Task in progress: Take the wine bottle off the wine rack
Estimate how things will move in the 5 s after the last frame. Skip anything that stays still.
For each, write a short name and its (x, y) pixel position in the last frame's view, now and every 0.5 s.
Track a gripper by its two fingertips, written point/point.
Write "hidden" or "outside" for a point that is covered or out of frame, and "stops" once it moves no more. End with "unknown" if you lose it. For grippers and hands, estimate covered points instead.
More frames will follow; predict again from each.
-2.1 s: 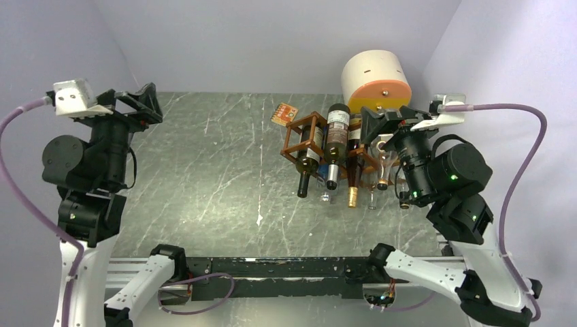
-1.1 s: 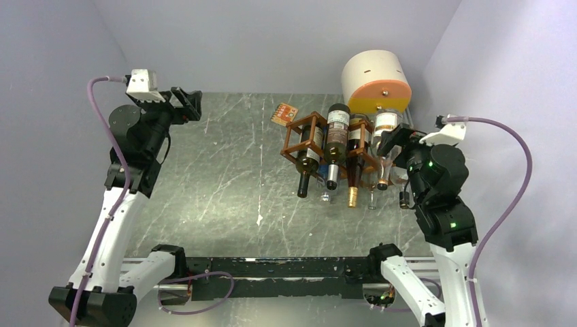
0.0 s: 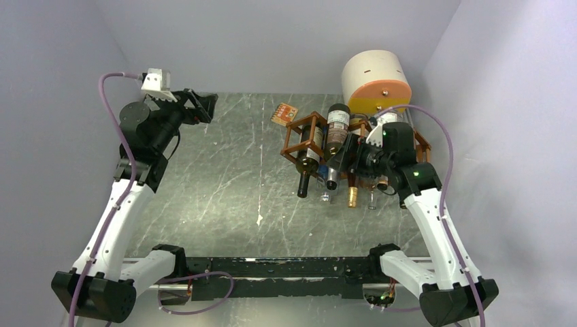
green wine bottle with silver neck: (336, 142) (336, 142) (336, 142) (338, 140) (341, 137) (340, 125) (315, 115) (286, 136) (273, 152) (260, 168) (259, 169)
robot's left gripper: (191, 92)/(216, 95) (199, 94)/(223, 98) (201, 94)/(225, 99) (202, 95)/(226, 99) (209, 98)/(232, 103) (224, 99)/(245, 107) (250, 125)/(265, 152) (252, 134)/(263, 163) (261, 150)/(265, 179) (265, 155)/(267, 182) (264, 155)/(267, 177)
robot's right gripper: (328, 163)/(349, 168) (321, 173)/(336, 179) (321, 167)/(331, 174) (325, 168)/(330, 172) (331, 164)/(336, 168) (335, 154)/(341, 158) (322, 143)/(328, 144) (287, 167)/(293, 168) (273, 182)/(280, 182) stops

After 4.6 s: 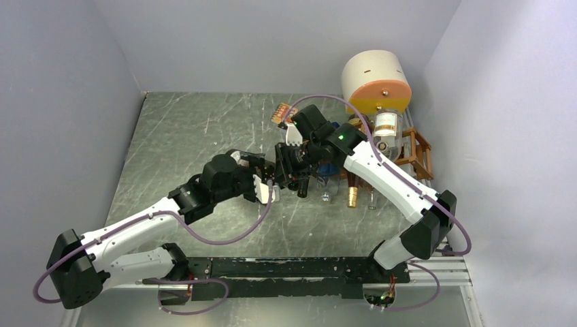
green wine bottle with silver neck: (260, 169) (259, 169) (255, 164) (220, 143) (183, 128) (142, 138) (136, 146) (142, 115) (146, 91) (150, 92) (151, 94)
robot's left gripper: (265, 155)/(268, 181) (263, 156)/(266, 179) (260, 151)/(267, 174) (219, 120)/(239, 135) (169, 116)/(194, 117) (122, 134)/(145, 126) (121, 140)/(143, 133) (132, 106)/(152, 103) (138, 82)/(158, 80) (145, 87)/(164, 85) (142, 89)/(165, 86)
robot's right gripper: (272, 187)/(279, 187) (268, 183)/(283, 180) (289, 131)/(316, 126) (334, 135)/(363, 134) (333, 138)/(362, 137) (339, 138)/(369, 136) (340, 139)/(371, 137) (343, 143)/(372, 142) (340, 147)/(370, 147) (341, 147)/(370, 146) (335, 143)/(365, 143)

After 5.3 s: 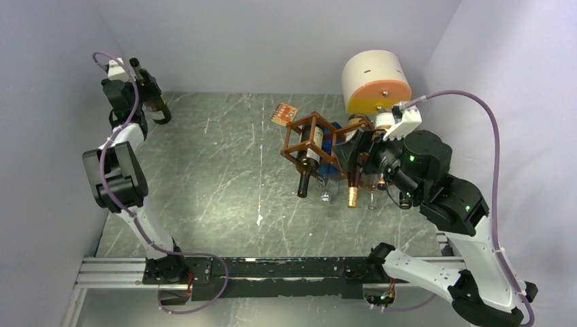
robot's left gripper: (132, 85)/(156, 79) (134, 97)/(158, 87) (215, 96)/(237, 102) (213, 96)/(236, 106) (217, 100)/(238, 110) (223, 104)/(242, 113) stops
robot's right gripper: (335, 146)/(364, 144) (333, 157)/(363, 155) (326, 165)/(355, 165) (344, 155)/(376, 161) (383, 158)/(409, 172) (373, 163)/(391, 171) (371, 166)/(389, 173) (372, 167)/(383, 172) (369, 165)/(378, 171) (365, 163)/(373, 170) (364, 160)/(370, 167)

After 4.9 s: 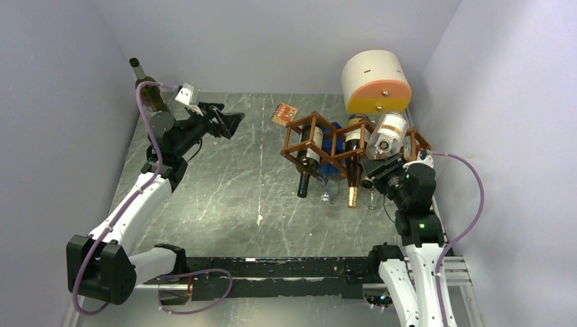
clear bottle with white and gold label: (384, 144) (381, 140) (366, 128) (338, 120) (287, 130) (270, 156) (266, 182) (268, 192) (268, 194) (265, 195) (259, 195)
robot's left gripper: (225, 106)/(244, 114) (225, 105)/(244, 114) (225, 106)/(244, 114) (225, 105)/(244, 114) (211, 110)/(234, 118) (233, 155)/(248, 176) (269, 181)/(271, 211) (277, 181)/(279, 210) (280, 186)/(282, 209) (279, 186)/(281, 201) (274, 184)/(277, 197)
robot's right gripper: (364, 160)/(370, 168) (361, 159)/(367, 166) (351, 148)/(357, 154) (329, 139)/(334, 145) (277, 154)/(284, 157) (269, 179)/(277, 182) (273, 201)/(282, 201) (272, 208)/(281, 208) (271, 209)/(281, 209) (265, 200)/(278, 200) (266, 176)/(283, 174)

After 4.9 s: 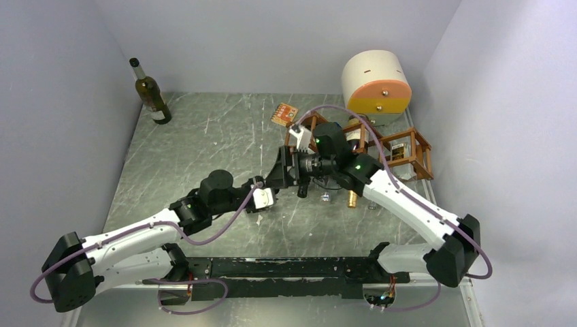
clear bottle with white and gold label: (261, 195) (246, 192) (213, 163) (178, 130) (171, 128) stops
robot's left gripper: (275, 184)/(278, 197) (254, 172)/(262, 182) (205, 138)/(215, 140) (166, 109)/(176, 107) (158, 108)/(167, 106) (157, 104)/(167, 102) (156, 103)/(166, 101) (131, 96)/(158, 86) (128, 95)/(159, 86) (208, 101)/(236, 111) (221, 105)/(247, 117)
robot's right gripper: (262, 186)/(278, 184) (340, 137)/(364, 134) (364, 140)/(391, 139) (366, 140)/(394, 141) (378, 140)/(407, 142) (379, 141)/(408, 143) (378, 141)/(407, 143) (374, 143)/(403, 145) (339, 157)/(369, 157) (302, 178)/(326, 181) (299, 172)/(321, 177)

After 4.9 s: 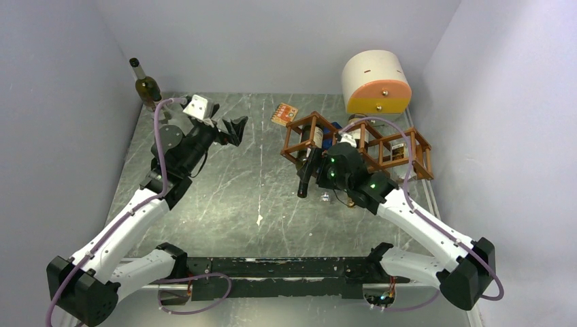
green wine bottle with black neck: (309, 155) (309, 155) (309, 155) (309, 156) (309, 165) (310, 179) (314, 186) (320, 194) (315, 200) (307, 207) (302, 211)
robot's left gripper: (220, 105)/(247, 117) (222, 106)/(248, 117) (224, 106)/(250, 119) (229, 108)/(254, 122) (233, 109)/(257, 124) (236, 111)/(259, 126) (246, 118)/(266, 131) (245, 116)/(267, 132) (289, 150)/(295, 181) (310, 203)/(305, 234) (309, 204)/(305, 230)
robot's right gripper: (299, 172)/(322, 177) (296, 173)/(312, 179) (294, 175)/(305, 180) (296, 178)/(302, 181) (294, 189)/(301, 193) (298, 203)/(305, 206) (308, 213)/(315, 215) (323, 227)/(330, 228) (322, 234)/(330, 233) (315, 243)/(323, 241) (312, 243)/(320, 241)

